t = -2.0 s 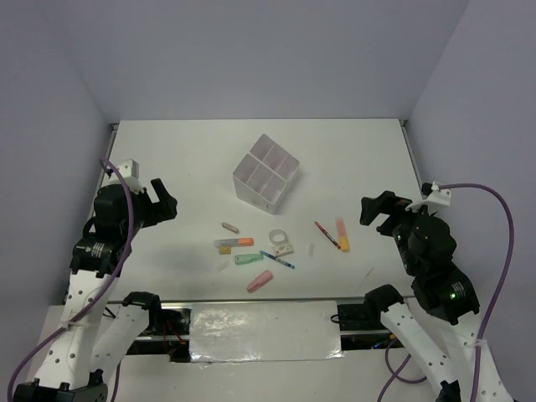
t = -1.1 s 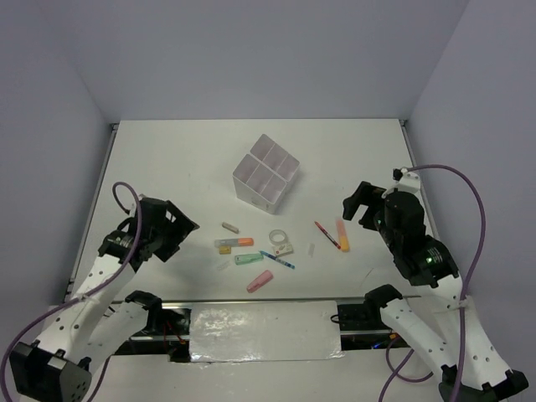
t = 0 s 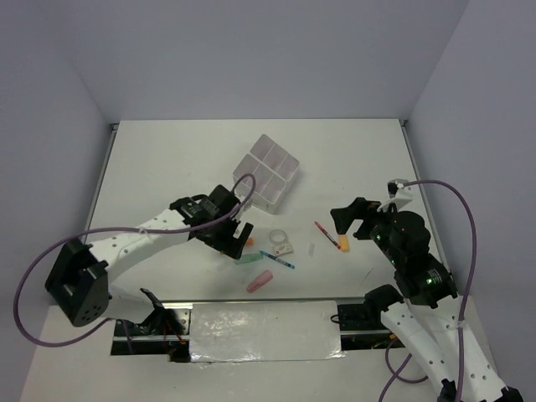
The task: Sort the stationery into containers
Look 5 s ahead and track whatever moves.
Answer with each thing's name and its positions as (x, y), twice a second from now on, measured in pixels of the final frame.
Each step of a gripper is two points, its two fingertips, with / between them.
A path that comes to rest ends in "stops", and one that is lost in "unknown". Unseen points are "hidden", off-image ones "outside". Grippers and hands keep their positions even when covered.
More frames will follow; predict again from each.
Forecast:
robot's left gripper: (215, 243)/(239, 255) (211, 255)/(232, 270) (198, 222)/(226, 208) (198, 256)/(213, 229) (214, 270)/(230, 247) (212, 278)/(227, 257) (205, 260)/(222, 237) (213, 227)/(240, 238) (220, 259)/(238, 280) (218, 255)/(235, 275) (220, 259)/(232, 271)
robot's right gripper: (332, 210)/(358, 212) (329, 209)/(354, 208) (328, 208)/(353, 208) (325, 206)/(351, 206) (323, 207)/(348, 208) (320, 210)/(344, 210) stops

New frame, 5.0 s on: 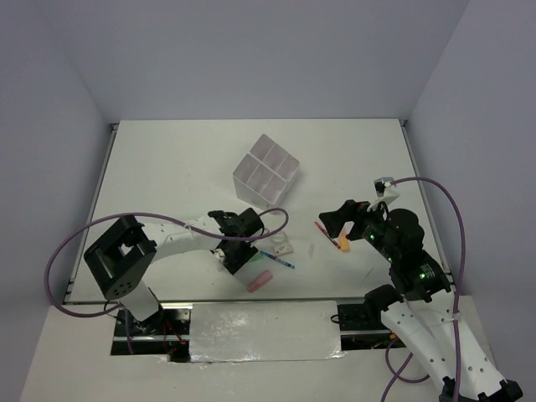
clear pen cap: (223, 266) (224, 270) hidden (248, 213) (245, 205) (245, 207) (246, 207) hidden hidden hidden (246, 211)
robot's left gripper: (221, 259)/(232, 271) (228, 266)/(230, 268) (234, 241)/(237, 244) (246, 202)/(249, 203) (239, 197)/(241, 196) (239, 200)/(242, 198) (244, 202)/(246, 201) (243, 203)/(245, 201) (248, 204)/(252, 201) (250, 202)/(253, 201) (240, 202)/(244, 200)
robot's right gripper: (320, 214)/(344, 212) (320, 214)/(344, 212) (319, 214)/(342, 212) (286, 232)/(300, 218) (255, 222)/(269, 208) (242, 221)/(254, 210) (239, 217)/(248, 208) (243, 210)/(245, 208) (246, 212)/(248, 209) (247, 211)/(249, 208) (247, 228)/(263, 201)

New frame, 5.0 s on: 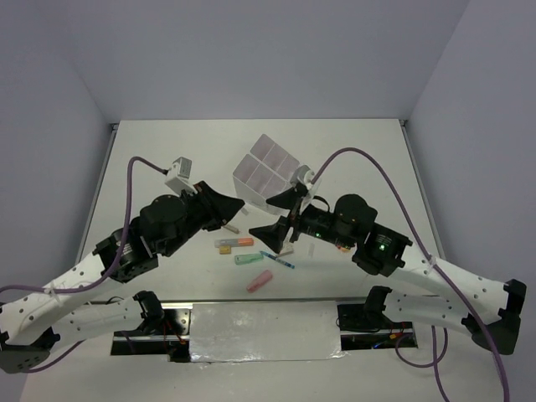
clear pen cap: (244, 210) (198, 201) hidden hidden hidden hidden hidden hidden (222, 196) (227, 198) (230, 204)
blue pen: (277, 260) (277, 260) (277, 260) (277, 260) (277, 260) (276, 260) (275, 260) (265, 258) (248, 255) stops
robot's left gripper: (238, 201)/(241, 200) (179, 195)/(183, 193) (185, 218)/(190, 217) (186, 216)/(191, 216) (188, 216)/(193, 215) (189, 216)/(194, 216) (190, 216)/(195, 216) (191, 215)/(196, 215) (213, 190)/(215, 191) (225, 185)/(227, 185) (228, 193)/(231, 194)
robot's right gripper: (250, 228)/(266, 201) (276, 234)/(295, 219) (271, 259)/(283, 245) (274, 263)/(285, 252) (276, 267)/(287, 257) (281, 268)/(287, 261) (283, 265)/(284, 263) (279, 260)/(281, 259) (252, 262)/(253, 260) stops

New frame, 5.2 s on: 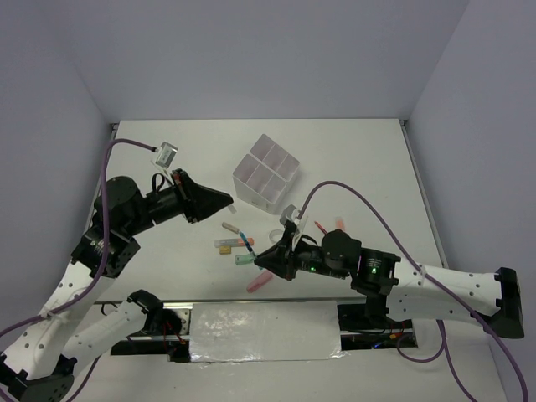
clear pen cap: (231, 208) (233, 214) (234, 219) (234, 218) (233, 217) (232, 214) (233, 212) (231, 210) (229, 209) stops
blue pen: (250, 251) (250, 247) (249, 243) (249, 242) (247, 240) (246, 238) (248, 234) (247, 232) (245, 231) stops
robot's left gripper: (229, 197)/(231, 198) (231, 204)/(233, 206) (233, 208)/(235, 210) (233, 208)/(236, 209) (232, 206)/(235, 208) (232, 205)/(234, 206) (231, 201)/(234, 203) (230, 200)/(233, 201) (228, 198)/(231, 199) (227, 197)/(230, 199) (224, 196)/(227, 197)
robot's right gripper: (255, 260)/(256, 258) (256, 255)/(257, 253) (255, 253)/(256, 251) (254, 250)/(256, 249) (251, 251)/(252, 249) (251, 250)/(252, 249) (253, 242)/(254, 240) (251, 244)/(252, 242) (251, 241)/(252, 239) stops

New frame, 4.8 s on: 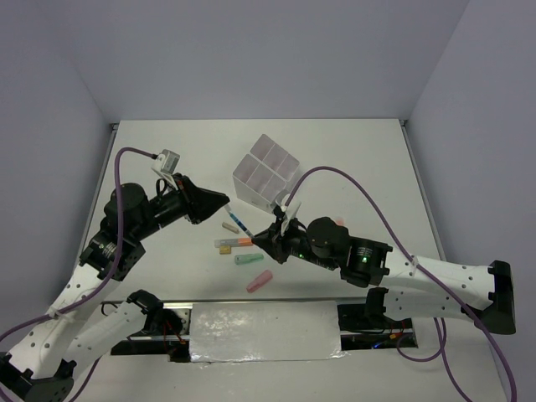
clear pen cap: (227, 207) (226, 204) (225, 203) (222, 201) (220, 199) (219, 198) stops
blue pen: (245, 229) (242, 227) (241, 226) (239, 223) (239, 221) (237, 221) stops
robot's left gripper: (226, 197)/(229, 198) (225, 195)/(228, 195) (225, 191)/(228, 192) (220, 191)/(222, 191) (218, 189)/(221, 189) (217, 187)/(219, 187) (215, 185)/(217, 185) stops
robot's right gripper: (253, 237)/(254, 236) (251, 237)/(253, 236) (248, 235)/(249, 234) (248, 232)/(250, 231) (248, 230)/(250, 228) stops

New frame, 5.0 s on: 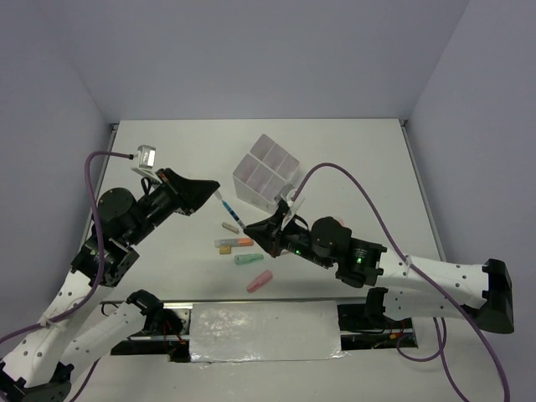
clear pen cap: (218, 194) (218, 194) (218, 193) (218, 192) (214, 193) (210, 197) (208, 198) (212, 198) (221, 197) (230, 201) (222, 213)
blue pen: (236, 218) (236, 218) (235, 218) (234, 218) (231, 219) (232, 220) (239, 222) (246, 223) (256, 223) (263, 224) (265, 221)
robot's left gripper: (214, 182)/(217, 182) (216, 182)/(218, 182) (215, 181)/(218, 181) (215, 181)/(218, 181) (212, 182)/(215, 182) (207, 187)/(210, 186) (203, 187)/(206, 187) (208, 186)/(210, 185) (220, 186)/(221, 185) (230, 187)/(230, 187) (225, 206)/(226, 210)
robot's right gripper: (245, 228)/(246, 227) (243, 228)/(245, 226) (242, 228)/(243, 227) (240, 229)/(241, 228) (239, 230)/(241, 228) (243, 231)/(244, 229) (247, 232)/(248, 231) (255, 233)/(256, 231) (264, 231)/(265, 230) (270, 233)/(271, 231) (273, 229)/(274, 227)

